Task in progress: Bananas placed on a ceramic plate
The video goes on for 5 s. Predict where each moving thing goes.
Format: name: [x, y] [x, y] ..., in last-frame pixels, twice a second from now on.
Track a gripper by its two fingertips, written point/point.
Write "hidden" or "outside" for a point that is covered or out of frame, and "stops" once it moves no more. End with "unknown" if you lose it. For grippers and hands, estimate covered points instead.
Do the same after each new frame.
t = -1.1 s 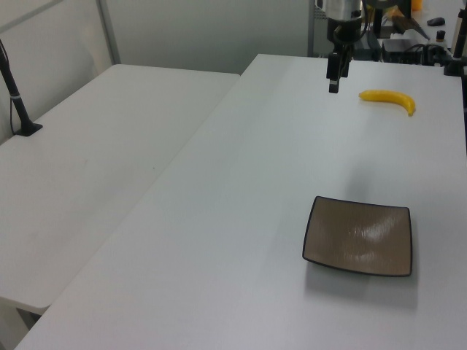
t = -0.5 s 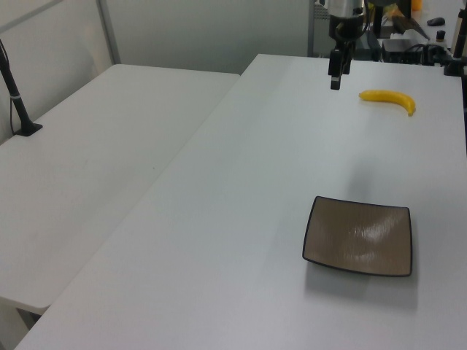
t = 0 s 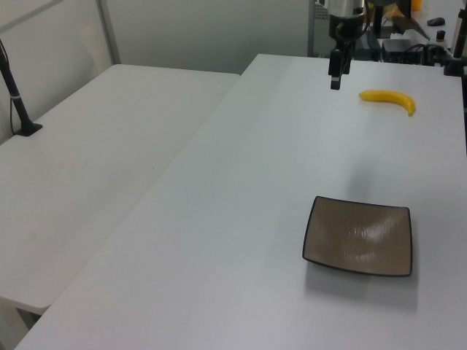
gripper: [344, 75]/[335, 89] [344, 74]/[336, 88] [350, 63]/[344, 80] [360, 48]/[355, 64] [369, 50]/[363, 66] [385, 57]/[377, 73] [389, 66]/[381, 82] [388, 82]/[382, 98] [388, 93]/[385, 103] [385, 96]/[384, 102] [383, 95]/[381, 100]

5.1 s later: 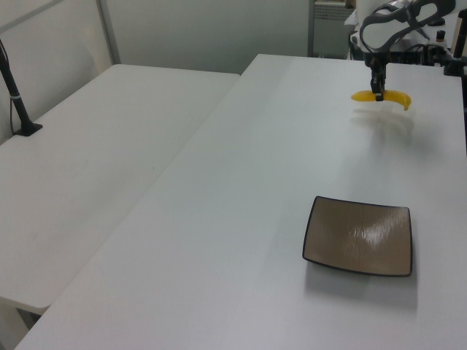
yellow banana: [383, 97] [378, 100] [365, 107] [352, 131] [355, 160] [361, 194] [363, 231] [361, 233] stops
gripper: [382, 95]/[380, 101] [377, 101]/[376, 106] [364, 107]/[363, 111] [346, 129]/[346, 134] [347, 161]/[349, 168] [358, 188]/[360, 198] [351, 172]/[357, 195] [340, 128]/[341, 150] [347, 89]/[343, 109] [353, 73]/[348, 89] [353, 75]/[347, 89]

